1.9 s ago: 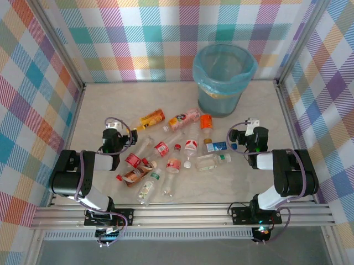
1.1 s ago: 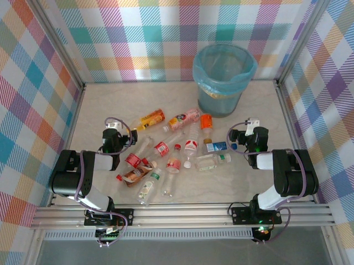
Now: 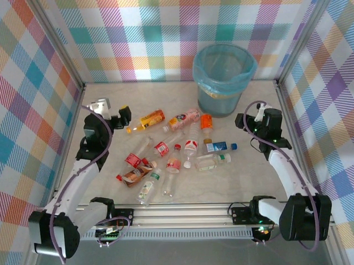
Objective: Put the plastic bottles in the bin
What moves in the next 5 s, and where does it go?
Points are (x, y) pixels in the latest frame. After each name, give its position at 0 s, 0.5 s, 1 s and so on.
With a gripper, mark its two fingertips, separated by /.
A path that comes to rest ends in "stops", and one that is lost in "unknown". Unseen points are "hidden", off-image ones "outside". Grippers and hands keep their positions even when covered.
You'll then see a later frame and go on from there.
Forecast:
clear bottle with red cap and coral label: (172, 171) (172, 171) (172, 171) (172, 171) (173, 171) (173, 169) (170, 158) (168, 129) (181, 123) (184, 120) (191, 91)
robot's left gripper: (105, 109)/(125, 107) (146, 118)/(163, 121) (156, 159)/(172, 162) (161, 174)/(177, 177) (166, 176)/(180, 178) (168, 175)/(179, 177) (163, 163)/(174, 165) (158, 140)/(167, 144) (173, 131)/(179, 137) (174, 129)/(183, 138) (157, 100)/(180, 113)
robot's right gripper: (239, 116)/(253, 120) (211, 142)/(224, 143) (208, 154)/(221, 154) (209, 152)/(222, 154) (211, 152)/(224, 153) (211, 152)/(225, 154) (208, 140)/(221, 140) (199, 111)/(210, 104) (189, 101)/(196, 96) (191, 100)/(194, 98) (206, 66)/(210, 63)

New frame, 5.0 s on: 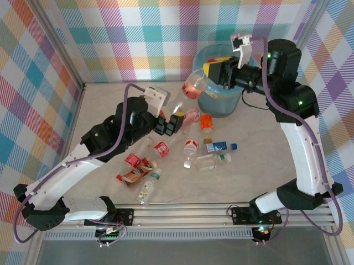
clear bottle with red cap and coral label: (191, 91) (206, 59) (235, 41) (221, 59) (213, 72) (213, 78) (217, 84) hidden hidden (226, 86) (226, 86)
robot's left gripper: (157, 100)/(180, 113) (162, 76)/(187, 84) (186, 64)/(208, 71) (185, 68)/(205, 68) (182, 77)/(200, 76) (179, 83)/(197, 83) (175, 78)/(194, 79) (164, 81)/(184, 82) (143, 120)/(164, 123) (167, 147)/(186, 151) (181, 145)/(197, 148)
robot's right gripper: (205, 66)/(210, 64) (222, 37)/(228, 36) (250, 20)/(257, 19) (230, 37)/(235, 36) (214, 56)/(219, 55) (210, 65)/(216, 64) (204, 60)/(212, 58) (195, 47)/(204, 43) (186, 82)/(194, 78) (201, 130)/(212, 128) (216, 141)/(228, 138)

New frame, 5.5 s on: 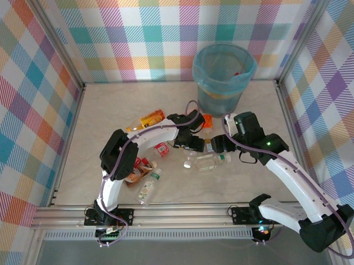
clear bottle with white cap and red-white label: (191, 145) (192, 144) (191, 140) (188, 121) (183, 119) (182, 117) (186, 116) (202, 92) (229, 48) (232, 47) (225, 61)
robot's left gripper: (184, 147)/(199, 150) (184, 149)/(197, 151) (183, 146)/(195, 148) (179, 127)/(191, 132) (171, 122)/(181, 131) (173, 124)/(182, 135) (172, 125)/(182, 137) (168, 117)/(183, 133) (169, 103)/(186, 119) (172, 101)/(190, 112) (164, 103)/(184, 110)
robot's right gripper: (214, 142)/(232, 136) (212, 141)/(231, 135) (212, 136)/(231, 130) (204, 120)/(222, 113) (188, 105)/(200, 98) (184, 103)/(192, 99) (186, 104)/(193, 101) (203, 83)/(213, 79) (226, 39)/(241, 34) (227, 37)/(240, 33) (221, 48)/(233, 45)

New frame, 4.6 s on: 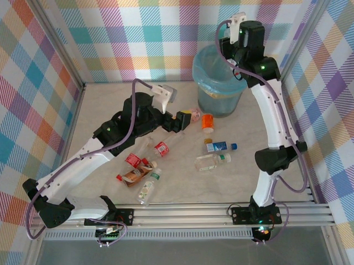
clear bottle with white cap and red-white label: (231, 50) (223, 63) (218, 79) (215, 86) (215, 91) stops
clear cola bottle with red label: (164, 147) (164, 147) (164, 147) (164, 147) (164, 147) (164, 147) (164, 147) (164, 147) (164, 146) (164, 144) (163, 133)
pink drink bottle: (183, 120) (183, 120) (183, 120) (183, 120) (183, 120) (183, 120) (183, 120) (183, 120) (180, 116) (178, 113) (178, 113)
robot's left gripper: (171, 101)/(189, 112) (162, 103)/(182, 111) (157, 108)/(177, 114) (154, 111)/(174, 116) (153, 111)/(173, 115) (149, 120)/(169, 122) (140, 132)/(161, 136) (146, 135)/(164, 143) (153, 142)/(167, 150) (156, 146)/(167, 153) (156, 131)/(167, 137)
robot's right gripper: (226, 39)/(239, 36) (217, 51)/(229, 48) (204, 65)/(215, 64) (203, 68)/(216, 67) (202, 65)/(217, 64) (205, 56)/(220, 56) (187, 66)/(202, 63) (190, 113)/(203, 109) (205, 121)/(220, 117) (204, 122)/(219, 118) (203, 119)/(218, 114)

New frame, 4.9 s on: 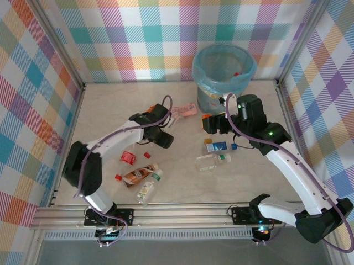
clear cola bottle with red label: (163, 136) (165, 120) (167, 122) (169, 124) (175, 117) (189, 78) (218, 54) (223, 68) (221, 79) (222, 82) (222, 82)
robot's left gripper: (156, 136)/(167, 142) (159, 123)/(170, 131) (164, 124)/(173, 134) (166, 126)/(175, 137) (160, 120)/(173, 134) (142, 106)/(161, 117) (144, 107)/(163, 115) (147, 111)/(167, 116) (146, 114)/(166, 119) (148, 116)/(168, 120) (148, 117)/(167, 121)
robot's right gripper: (204, 120)/(219, 115) (191, 115)/(203, 109) (180, 116)/(188, 107) (175, 114)/(183, 107) (181, 106)/(188, 100) (193, 68)/(205, 59) (215, 40)/(231, 33) (217, 54)/(230, 49) (216, 69)/(228, 65) (218, 75)/(229, 72) (213, 75)/(229, 72)

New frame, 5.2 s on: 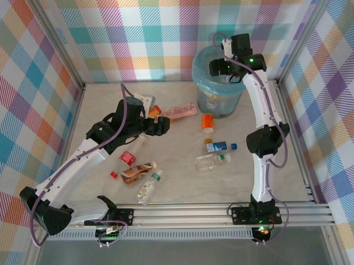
clear cola bottle with red label: (130, 155) (130, 155) (130, 155) (130, 155) (129, 157) (128, 153) (130, 135) (148, 127) (159, 127) (168, 116) (181, 94)
robot's left gripper: (147, 117)/(167, 121) (140, 123)/(161, 126) (129, 146)/(149, 147) (116, 151)/(135, 148) (120, 160)/(138, 158) (121, 160)/(135, 158) (124, 137)/(136, 137) (148, 129)/(156, 135) (162, 131)/(168, 139) (162, 128)/(169, 139) (156, 109)/(168, 123)
robot's right gripper: (214, 69)/(231, 66) (210, 56)/(230, 52) (187, 106)/(201, 99) (190, 115)/(203, 107) (190, 117)/(204, 109) (189, 117)/(202, 109) (185, 112)/(197, 104) (169, 112)/(176, 101) (161, 117)/(167, 106) (162, 114)/(166, 106) (184, 74)/(196, 63)

